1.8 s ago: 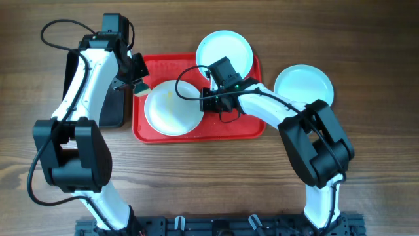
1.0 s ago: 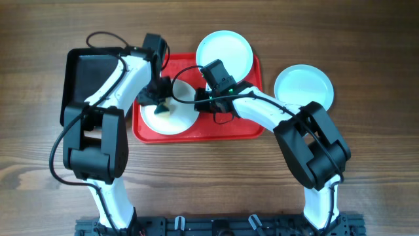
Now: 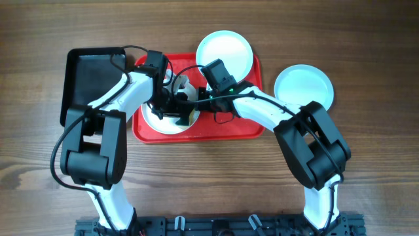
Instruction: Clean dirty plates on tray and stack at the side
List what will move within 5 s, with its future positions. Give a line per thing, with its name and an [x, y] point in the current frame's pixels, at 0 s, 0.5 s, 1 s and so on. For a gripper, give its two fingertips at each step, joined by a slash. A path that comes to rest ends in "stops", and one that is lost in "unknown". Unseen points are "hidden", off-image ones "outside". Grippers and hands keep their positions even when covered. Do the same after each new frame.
white plate: [170, 107] [168, 105] [170, 100] [171, 99] [168, 103] [165, 108] [165, 111] [164, 112] [163, 114] [164, 117] [164, 113]
green and yellow sponge: [186, 117] [163, 119] [162, 109] [163, 103] [167, 104] [172, 106] [176, 111] [173, 115] [163, 115] [182, 119] [165, 112]
robot's left gripper: [185, 115]/[185, 115] [159, 113]/[159, 113] [149, 104]/[149, 104] [168, 96]/[168, 96] [178, 103]/[178, 103] [167, 98]/[167, 98] [185, 107]/[185, 107] [169, 103]/[169, 103] [151, 116]/[152, 116] [183, 112]/[183, 112] [153, 107]/[153, 107]
robot's right gripper: [199, 103]/[199, 103] [197, 105]/[197, 105] [197, 104]/[197, 104] [201, 103]/[201, 103] [199, 104]/[200, 104] [195, 107]/[195, 107] stops

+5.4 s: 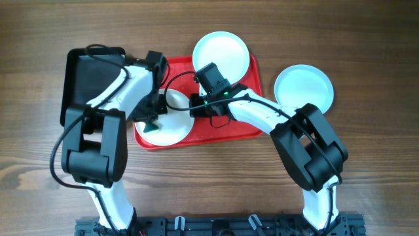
white plate: [164, 117] [164, 113] [171, 111] [178, 109] [190, 100] [205, 85] [220, 71] [213, 83] [247, 87] [292, 87] [307, 89]
green and yellow sponge: [151, 127] [184, 113] [168, 100] [152, 87] [147, 82] [150, 82] stops
robot's left gripper: [149, 122]/[149, 122] [183, 105]/[183, 105] [162, 91]/[162, 91] [139, 73]/[139, 73] [146, 75]/[146, 75] stops
robot's right gripper: [192, 110]/[193, 110] [193, 109]/[193, 109] [195, 107]/[195, 107] [200, 109]/[200, 109] [215, 84]/[216, 84] [232, 73]/[232, 73] [238, 70]/[238, 70] [231, 81]/[231, 81] [252, 78]/[252, 78] [331, 88]/[332, 88] [332, 97]/[342, 104]

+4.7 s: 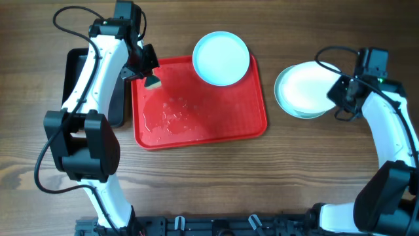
light blue plate: [221, 58] [221, 58] [221, 58] [221, 58] [224, 61] [226, 64] [226, 64] [226, 64] [226, 64] [226, 64] [211, 82]
robot's right gripper: [341, 99]/[341, 99] [326, 90]/[338, 98] [262, 62]/[276, 62] [255, 87]/[263, 86] [260, 88]/[260, 88] [263, 98]/[263, 98] [260, 84]/[267, 86] [252, 69]/[260, 71] [251, 72]/[254, 73] [251, 75]/[253, 75] [247, 88]/[247, 88]

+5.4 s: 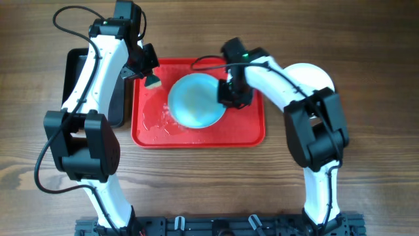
light blue plate: [197, 100] [192, 100] [188, 98] [187, 97] [187, 97] [186, 96] [187, 97] [187, 98] [186, 96] [185, 96] [182, 101]
green and yellow sponge: [153, 82] [153, 82] [156, 84] [169, 95] [170, 99] [172, 102] [181, 102] [193, 102] [180, 100] [171, 99] [182, 100]
robot's left gripper: [148, 74]/[149, 74] [148, 73]/[149, 73] [150, 76]/[151, 76] [172, 90]/[172, 90] [185, 100]/[185, 100] [179, 101]/[179, 101] [166, 85]/[166, 85] [194, 98]/[194, 98] [167, 102]/[167, 102] [164, 89]/[164, 89] [185, 96]/[185, 96]
robot's right gripper: [224, 107]/[226, 107] [214, 98]/[220, 98] [216, 97]/[216, 97] [215, 97]/[215, 97] [215, 97]/[215, 97] [214, 97]/[214, 97] [214, 96]/[214, 96] [215, 97]/[215, 97] [213, 98]/[213, 98] [212, 104]/[213, 104] [211, 106]/[211, 106]

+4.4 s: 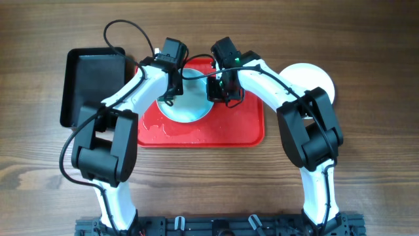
light blue plate: [185, 95] [183, 100] [180, 104] [175, 104] [177, 105] [179, 98] [178, 97] [176, 103] [178, 98] stops
green and yellow sponge: [169, 99] [180, 100] [191, 101] [162, 105] [162, 115] [185, 100] [160, 98] [157, 108] [198, 102] [188, 102] [174, 107]
robot's left gripper: [164, 89]/[164, 89] [176, 94]/[176, 94] [188, 90]/[188, 90] [156, 100]/[156, 100] [167, 110]/[167, 110] [189, 96]/[189, 96] [156, 90]/[156, 90] [160, 103]/[160, 103] [198, 98]/[198, 98] [180, 86]/[180, 86] [161, 98]/[161, 98]
robot's right gripper: [213, 101]/[213, 101] [211, 106]/[211, 106] [208, 105]/[208, 105] [203, 102]/[203, 102] [205, 100]/[205, 100] stops

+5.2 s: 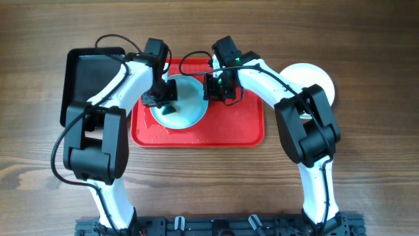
light blue plate: [179, 102] [178, 98] [178, 98] [178, 98] [190, 91] [219, 76] [239, 64] [235, 68] [227, 79] [273, 63] [304, 84]
green and yellow sponge: [168, 109] [183, 102] [167, 88] [156, 73] [145, 76] [147, 83] [150, 88] [150, 88] [151, 88] stops
robot's left gripper: [170, 104]/[170, 104] [183, 93]/[183, 93] [163, 95]/[163, 95] [147, 61]/[147, 61] [135, 66]/[135, 66] [142, 79]/[142, 79] [145, 79]/[145, 79] [145, 79]/[145, 79] [146, 79]/[146, 79] stops
robot's right gripper: [206, 99]/[207, 99] [207, 99]/[207, 99] [207, 99]/[207, 99] [207, 99]/[207, 99] [217, 95]/[218, 95] [256, 67]/[256, 67] [260, 61]/[260, 61] [257, 64]/[258, 64] [255, 76]/[255, 76] [304, 66]/[305, 66] [342, 97]/[342, 98]

